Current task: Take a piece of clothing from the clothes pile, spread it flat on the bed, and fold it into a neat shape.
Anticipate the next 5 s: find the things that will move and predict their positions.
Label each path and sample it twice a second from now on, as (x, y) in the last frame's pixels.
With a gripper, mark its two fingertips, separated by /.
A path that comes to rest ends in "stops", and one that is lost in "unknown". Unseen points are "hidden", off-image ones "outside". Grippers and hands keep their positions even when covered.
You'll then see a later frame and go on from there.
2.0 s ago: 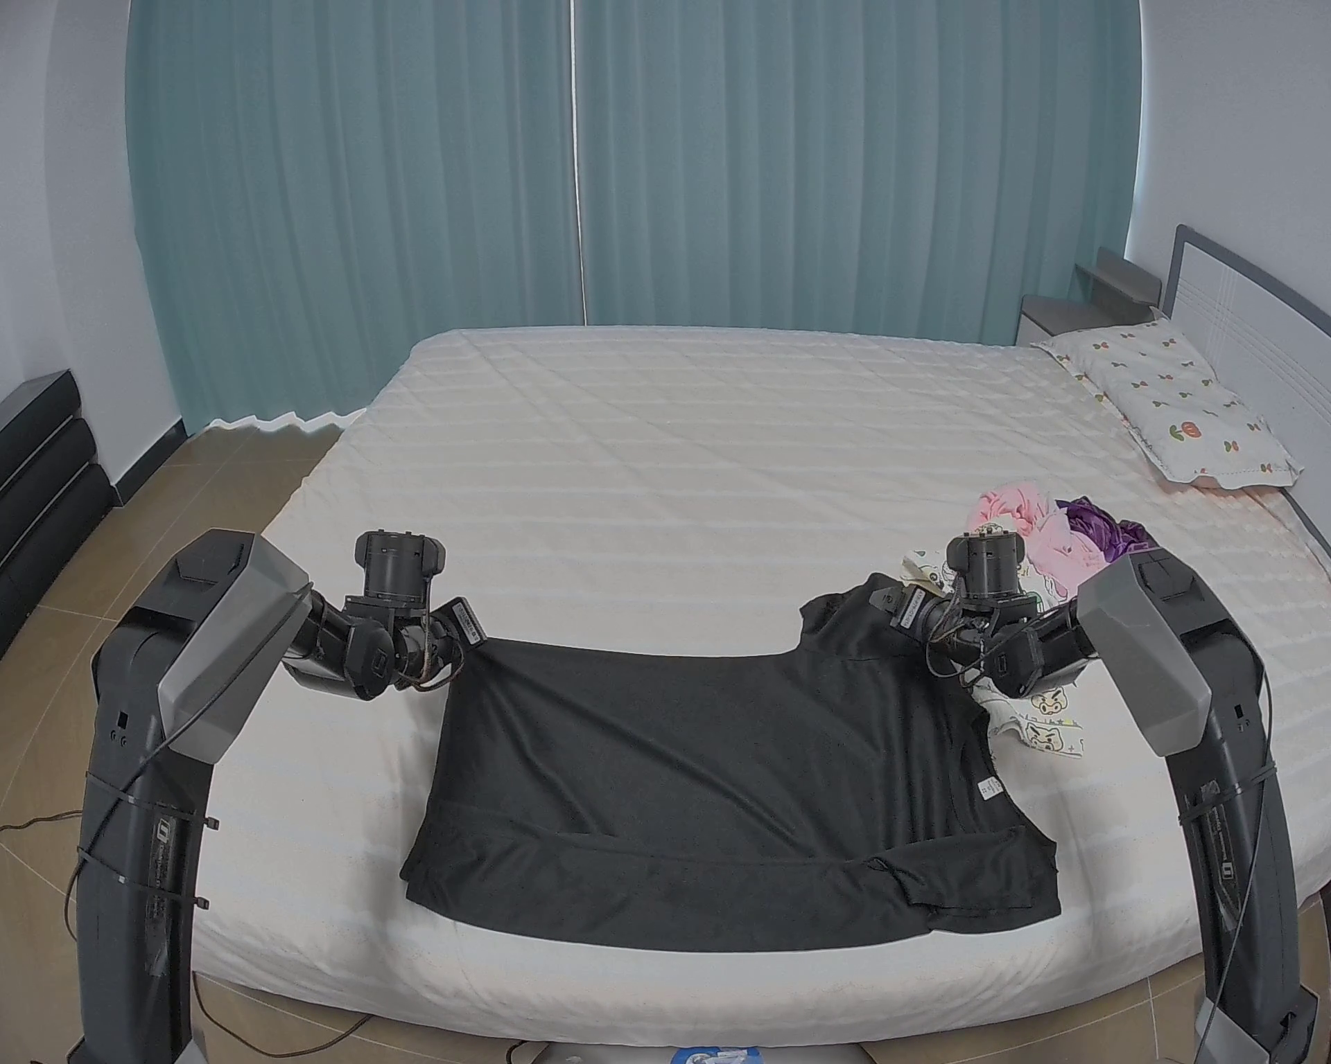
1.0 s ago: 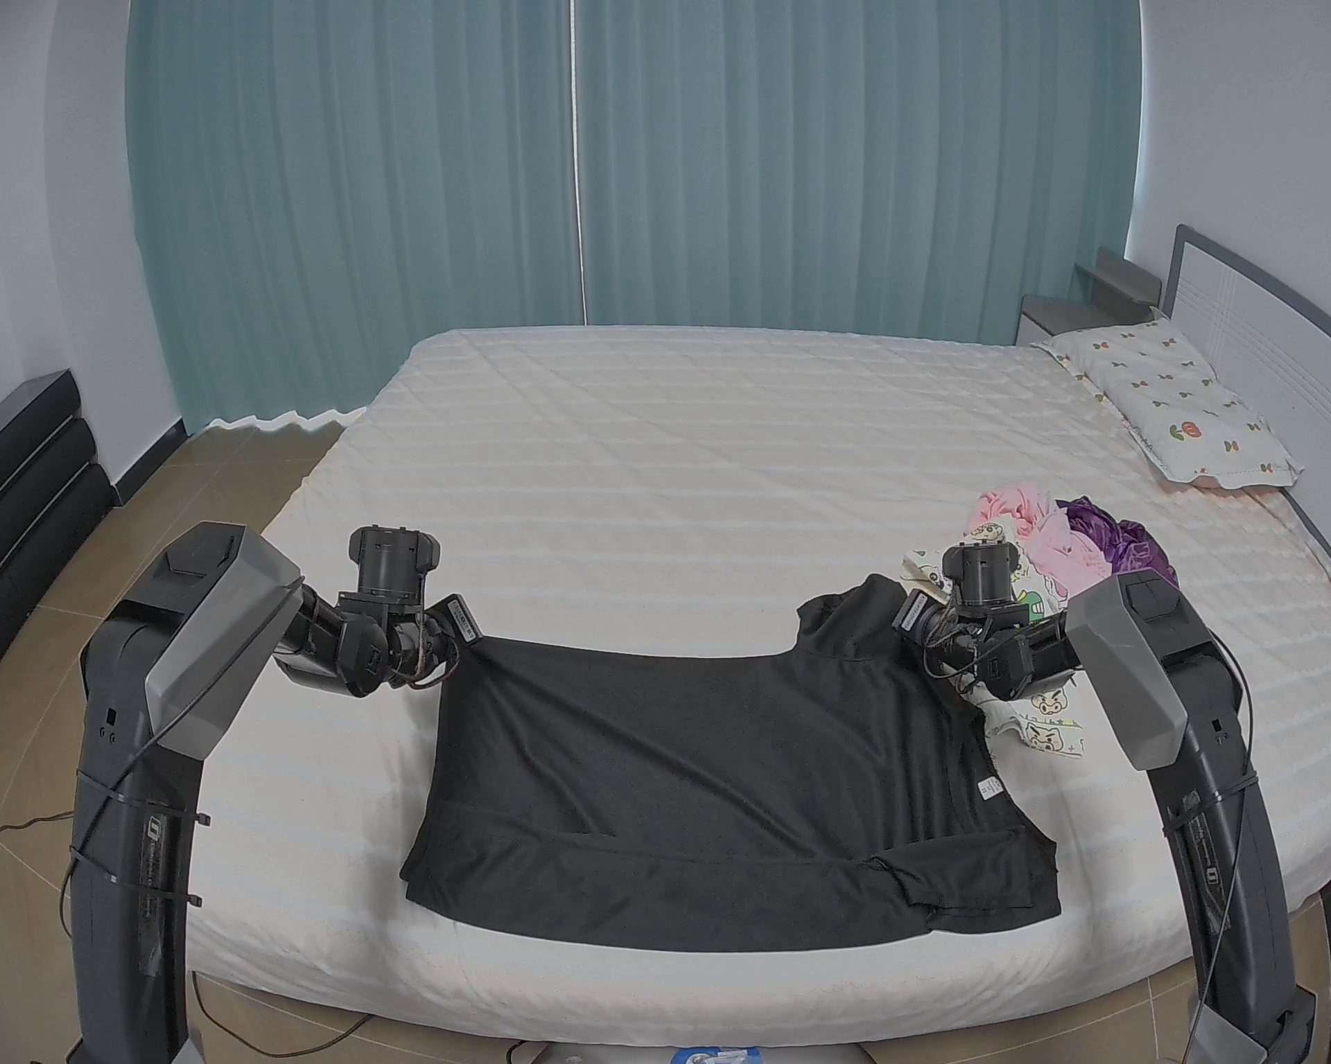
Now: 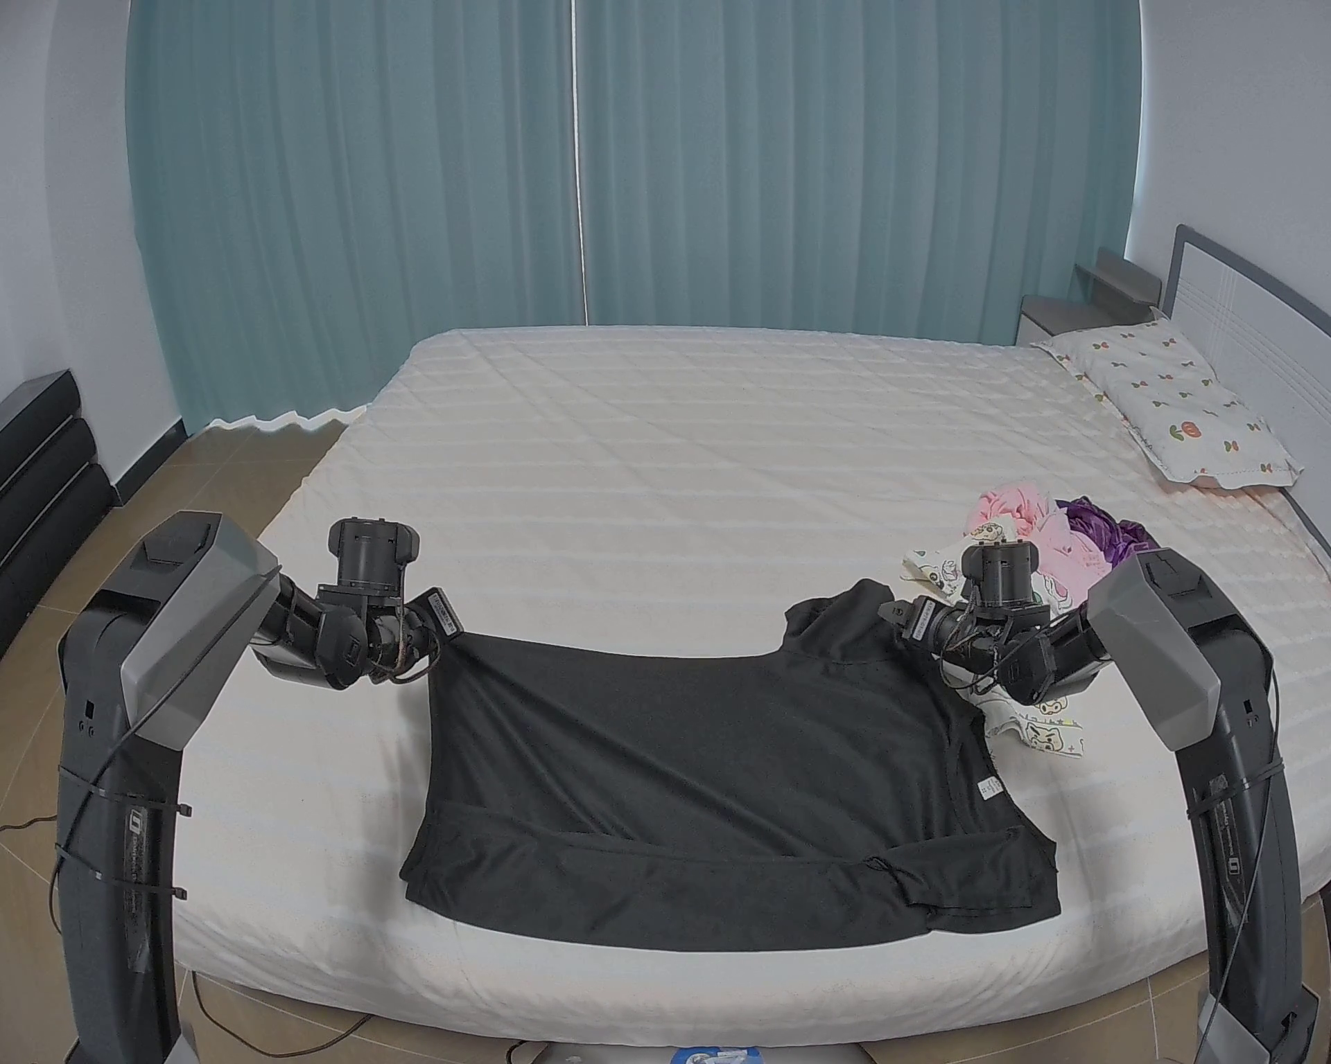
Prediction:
black shirt: (726, 786) (724, 786) (724, 786) (724, 787) (724, 786) (724, 779) (724, 771) (724, 772) (725, 784) (728, 821) (734, 829)
robot's left gripper: (429, 634)/(433, 631) (420, 631)/(424, 628) (420, 631)/(424, 629) (421, 636)/(425, 633) (421, 635)/(425, 633) (420, 626)/(424, 624) (423, 626)/(427, 623) (423, 623)/(427, 620) (414, 643)/(419, 640) (409, 725)/(413, 723) (413, 781)/(418, 780)
robot's right gripper: (887, 606)/(949, 634) (891, 619)/(910, 627) (905, 623)/(911, 625) (862, 618)/(923, 641) (897, 621)/(901, 623) (940, 591)/(943, 593) (986, 565)/(989, 567) (987, 574)/(990, 577) (1003, 604)/(1006, 607) (1013, 698)/(1017, 700) (1006, 776)/(1009, 777)

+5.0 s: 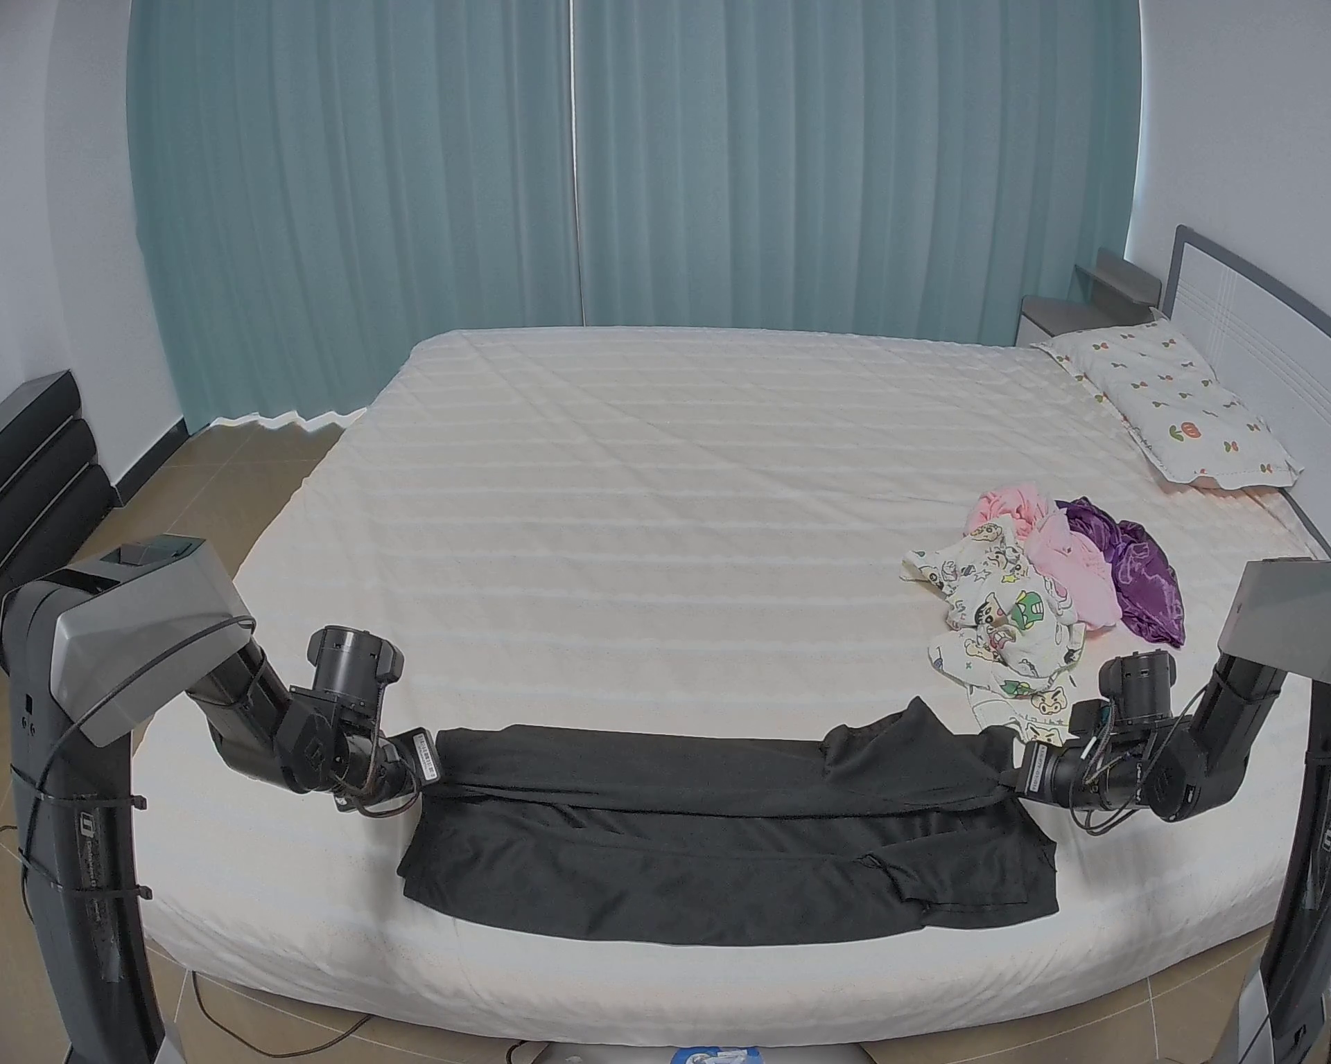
robot's left gripper: (413, 781)/(418, 780) (393, 809)/(447, 798) (371, 816)/(454, 789) (372, 813)/(438, 756) (386, 798)/(444, 732) (386, 804)/(444, 738) (381, 809)/(441, 745) (376, 811)/(441, 751) (401, 816)/(457, 770) (426, 774)/(429, 770) (423, 751)/(426, 747)
robot's right gripper: (1006, 776)/(1009, 777) (982, 794)/(1024, 802) (972, 732)/(1033, 755) (936, 732)/(998, 752) (933, 754)/(947, 758) (966, 769)/(970, 770) (990, 779)/(994, 780) (960, 775)/(1021, 795) (986, 755)/(1040, 804) (976, 770)/(1027, 832) (939, 760)/(991, 825)

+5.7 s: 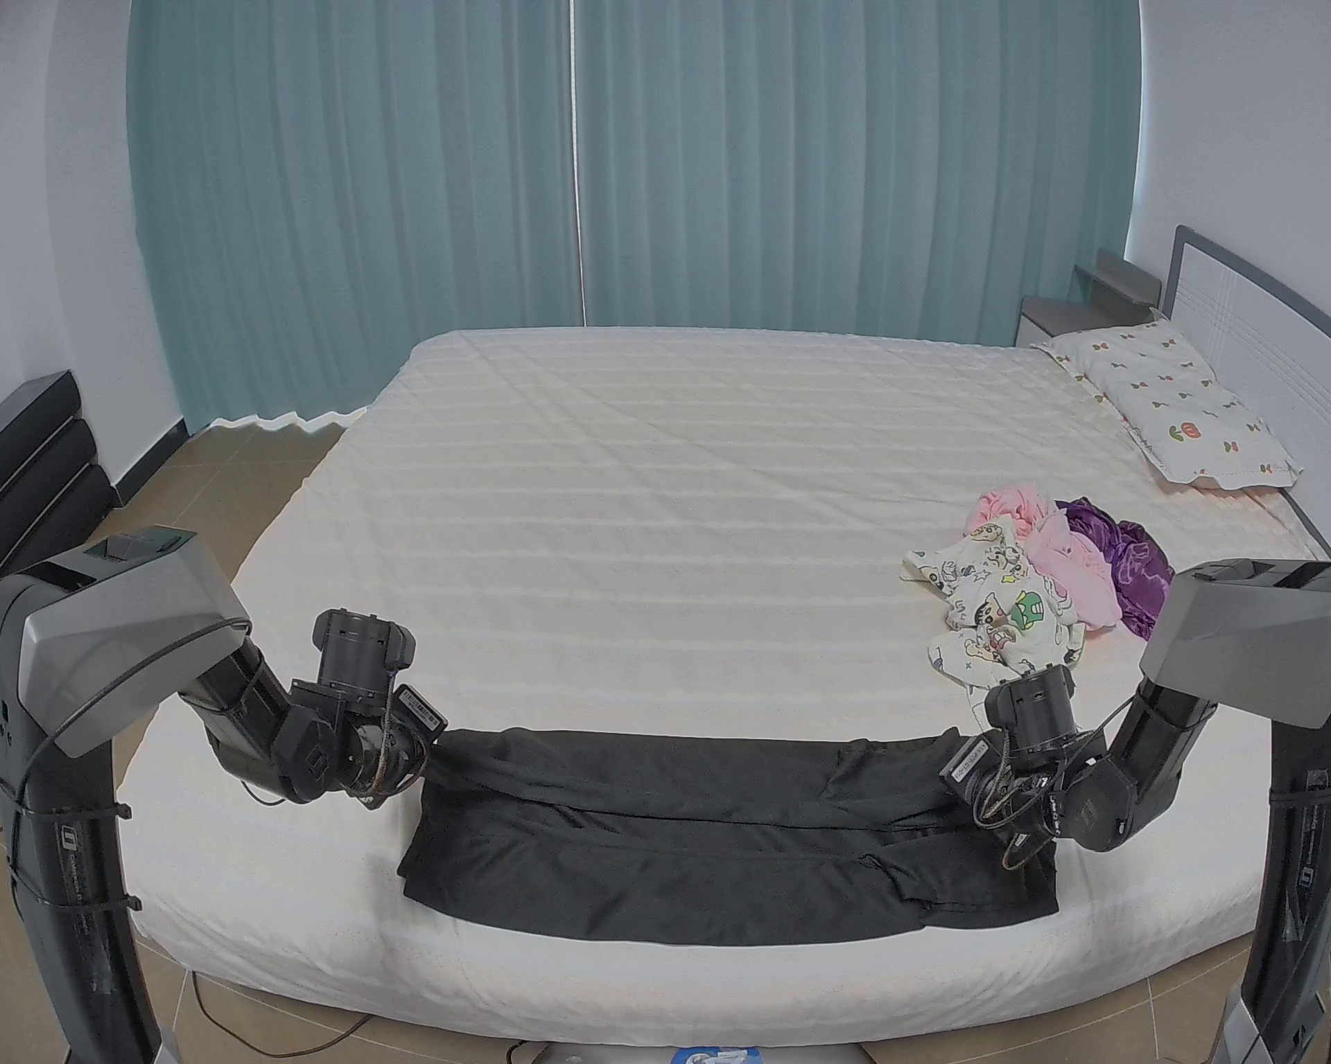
robot's left gripper: (419, 746)/(422, 742) (420, 719)/(423, 715) (410, 647)/(413, 643) (410, 747)/(413, 743) (427, 795)/(431, 792) (387, 832)/(462, 787) (384, 862)/(457, 811) (383, 883)/(466, 849) (405, 885)/(410, 883) (378, 905)/(404, 896) (351, 857)/(431, 816)
robot's right gripper: (957, 783)/(961, 788) (967, 734)/(970, 738) (977, 634)/(980, 638) (981, 741)/(984, 744) (977, 788)/(980, 790) (950, 766)/(1012, 813) (988, 749)/(1038, 805) (995, 789)/(1041, 846) stops

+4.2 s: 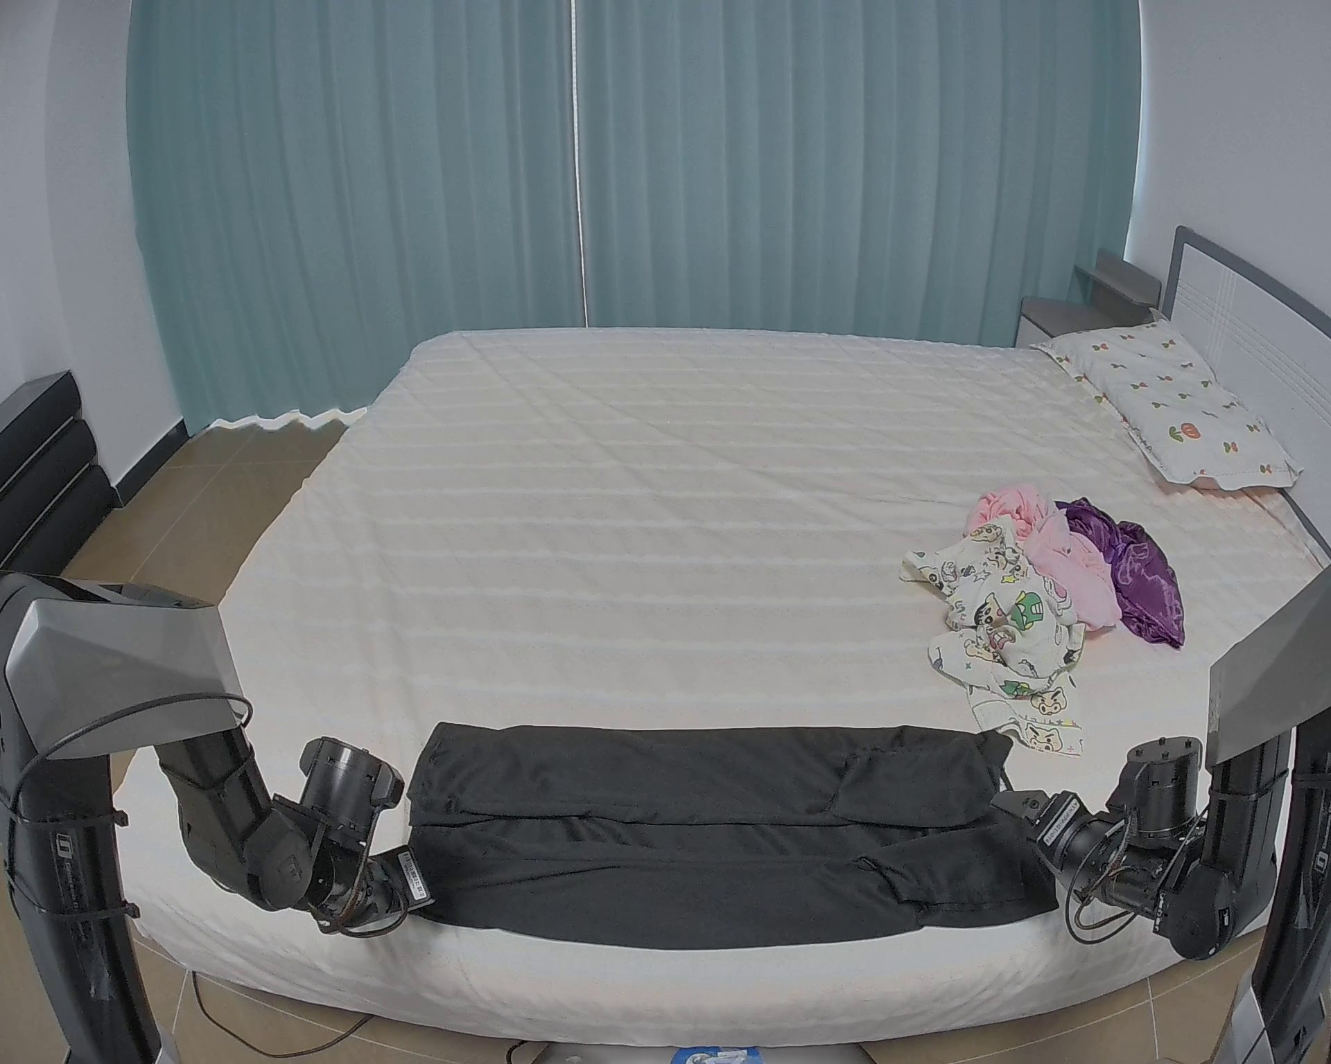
robot's left gripper: (397, 899)/(401, 898) (350, 908)/(429, 879) (356, 829)/(435, 785) (386, 831)/(458, 778) (389, 844)/(460, 791) (388, 848)/(460, 796) (389, 838)/(460, 786) (405, 785)/(484, 750) (414, 804)/(494, 776) (424, 811)/(486, 792) (443, 802)/(449, 800)
robot's right gripper: (1000, 796)/(1046, 853) (1001, 797)/(1046, 854) (1010, 796)/(1055, 852) (986, 807)/(1041, 835) (974, 819)/(1014, 832) (999, 821)/(1002, 822) (981, 806)/(1038, 826) (1007, 823)/(1059, 856) (1010, 813)/(1059, 851) stops

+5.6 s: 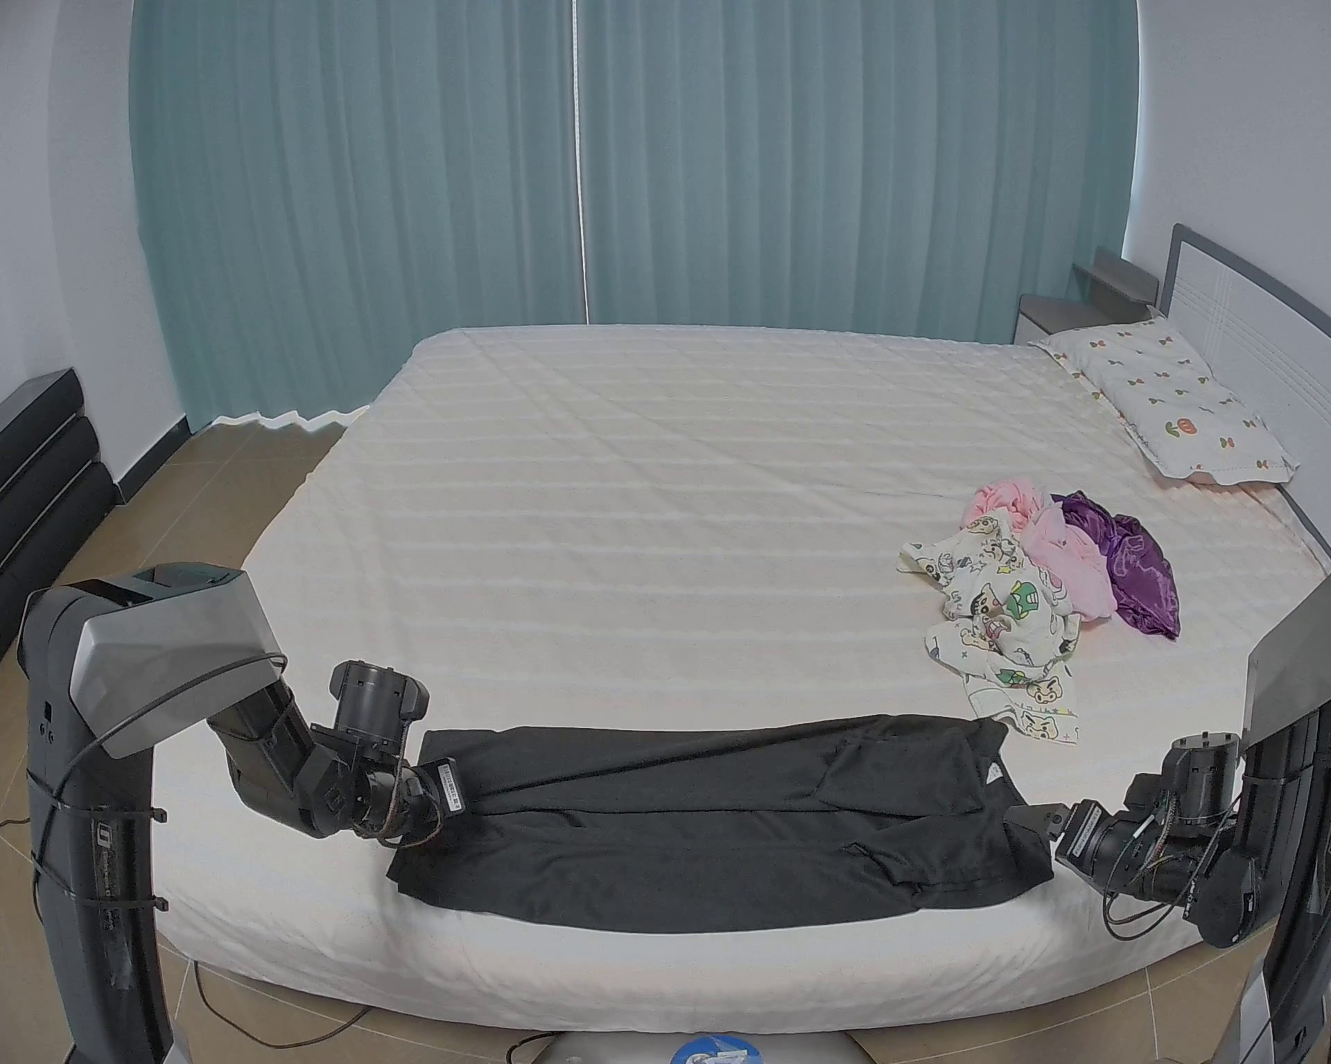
black shirt: (722, 823) (722, 802) stops
robot's left gripper: (439, 801)/(445, 799) (439, 768)/(446, 766) (412, 763)/(465, 744) (418, 774)/(496, 749) (411, 755)/(493, 739) (425, 773)/(504, 761) (454, 775)/(489, 770) (461, 768)/(468, 767) (452, 756)/(459, 755) (447, 737)/(454, 736) (443, 731)/(451, 730)

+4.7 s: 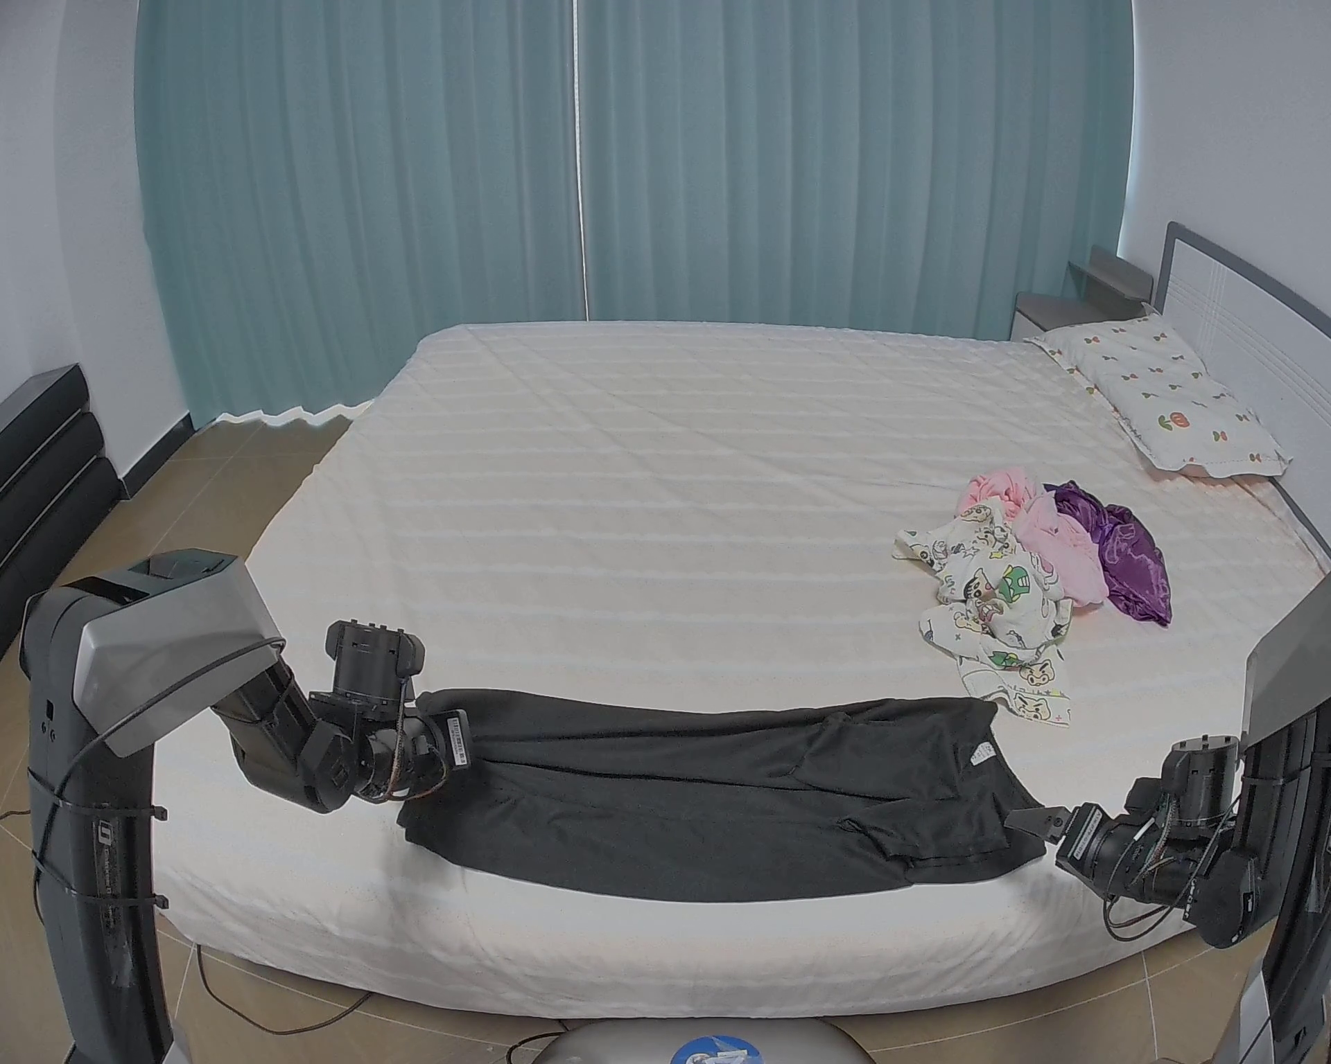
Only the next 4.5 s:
black shirt: (720, 798) (707, 798) (691, 801) (695, 802) (697, 785) (690, 782) (661, 784) (606, 788) (545, 793) (518, 799)
robot's left gripper: (446, 739)/(454, 738) (447, 726)/(454, 725) (463, 730)/(471, 729) (468, 739)/(475, 738) (468, 733)/(476, 733) (477, 725)/(485, 724) (498, 724)/(507, 723) (553, 716)/(562, 716) (622, 716)/(631, 715) (577, 737)/(670, 726)

